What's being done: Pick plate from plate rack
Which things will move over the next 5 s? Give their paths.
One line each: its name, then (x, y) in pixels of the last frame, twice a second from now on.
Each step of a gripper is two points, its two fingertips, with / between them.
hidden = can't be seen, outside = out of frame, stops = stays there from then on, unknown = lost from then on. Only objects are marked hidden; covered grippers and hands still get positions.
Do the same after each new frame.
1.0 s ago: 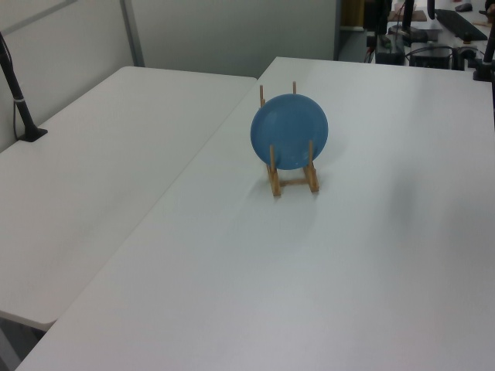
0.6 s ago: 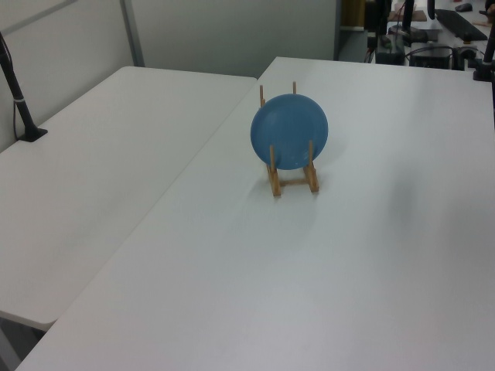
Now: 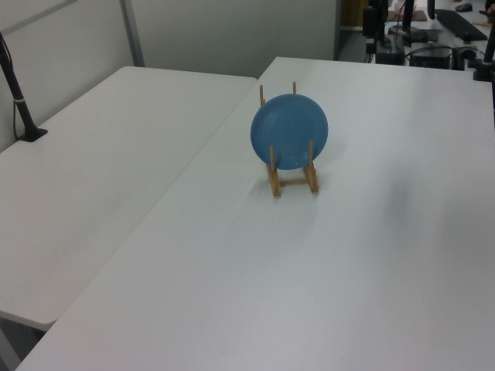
blue plate: (289, 131) (289, 131) (289, 131) (289, 131) (289, 130) (288, 121) (285, 99) (307, 79) (365, 87) (390, 122) (384, 143)
gripper: (379, 41)/(371, 53) (351, 47)/(348, 64) (310, 68)/(310, 88) (295, 88)/(294, 103) (292, 94)/(292, 97) (291, 84)/(291, 88) (288, 62)/(288, 65) (308, 44)/(307, 45) (376, 63)/(376, 63) (387, 110)/(387, 110) (381, 128)/(380, 130)

